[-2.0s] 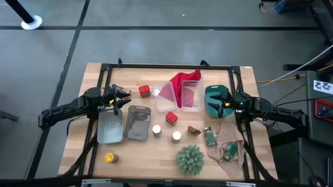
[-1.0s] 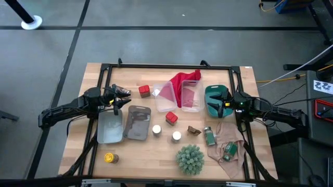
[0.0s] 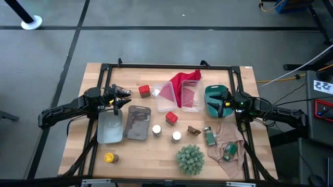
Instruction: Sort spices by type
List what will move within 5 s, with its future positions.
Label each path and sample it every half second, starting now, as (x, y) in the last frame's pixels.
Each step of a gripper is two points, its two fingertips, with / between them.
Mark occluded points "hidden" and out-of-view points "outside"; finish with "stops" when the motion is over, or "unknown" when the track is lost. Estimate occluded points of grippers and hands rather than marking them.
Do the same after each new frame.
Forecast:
robot's right gripper: (207, 102)/(209, 97) (210, 108)/(208, 102) (210, 116)/(207, 110) (201, 130)/(199, 123) (195, 132)/(195, 125) (194, 133)/(195, 125) (196, 133)/(197, 126) (195, 133)/(195, 126) (193, 133)/(194, 127) (191, 128)/(191, 127) (191, 120)/(191, 120)

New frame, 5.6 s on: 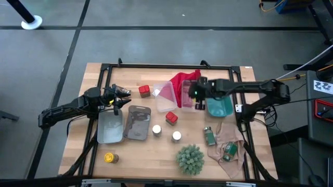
brown spice packet: (193, 94) (191, 86) (191, 88) (190, 89) (190, 88) stops
robot's right gripper: (195, 93)/(195, 93) (194, 89)/(194, 88) (194, 92)/(195, 92) (193, 93)/(193, 93) (194, 95)/(194, 91) (194, 91)/(195, 87) (195, 85)/(196, 80) (195, 82)/(196, 77) (195, 77)/(196, 72) (192, 73)/(194, 68) (192, 73)/(193, 69)

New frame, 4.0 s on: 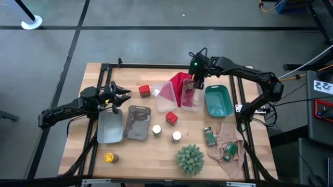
robot's left gripper: (130, 92)/(131, 97) (132, 91)/(133, 95) (133, 91)/(135, 95) (132, 88)/(135, 94) (134, 90)/(138, 96) (135, 90)/(138, 96) (136, 89)/(139, 95) (136, 90)/(139, 96) (140, 90)/(142, 96) (142, 89)/(144, 95) (143, 89)/(144, 93)

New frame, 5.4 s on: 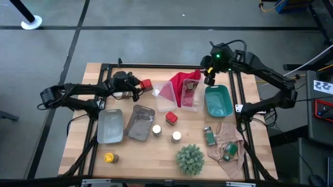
red-lidded spice jar: (146, 86) (155, 86) (163, 87) stops
robot's left gripper: (145, 84)/(146, 88) (151, 83)/(152, 88) (163, 85)/(164, 89) (162, 85)/(163, 89) (161, 87)/(162, 91) (162, 88)/(162, 92) (161, 86)/(162, 91) stops

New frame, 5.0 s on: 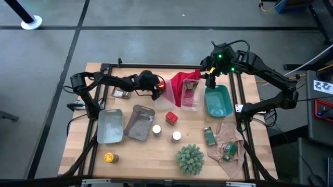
robot's left gripper: (160, 84)/(163, 90) (163, 83)/(165, 89) (163, 78)/(165, 85) (173, 88)/(173, 96) (177, 106)/(174, 114) (175, 112)/(171, 119) (174, 114)/(171, 120) stops

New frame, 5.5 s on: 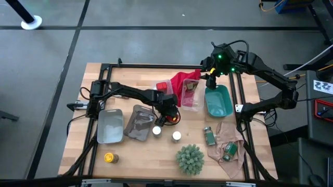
red-lidded spice jar: (172, 119) (175, 114) (172, 100) (165, 91) (164, 93) stops
robot's left gripper: (172, 115)/(170, 120) (176, 111)/(174, 117) (170, 94)/(169, 100) (162, 91)/(162, 96) (161, 91)/(162, 97) (160, 92)/(161, 98) (159, 91)/(160, 98) (157, 89)/(157, 96) (143, 84)/(145, 91) (126, 89)/(131, 95) (125, 91)/(131, 95)

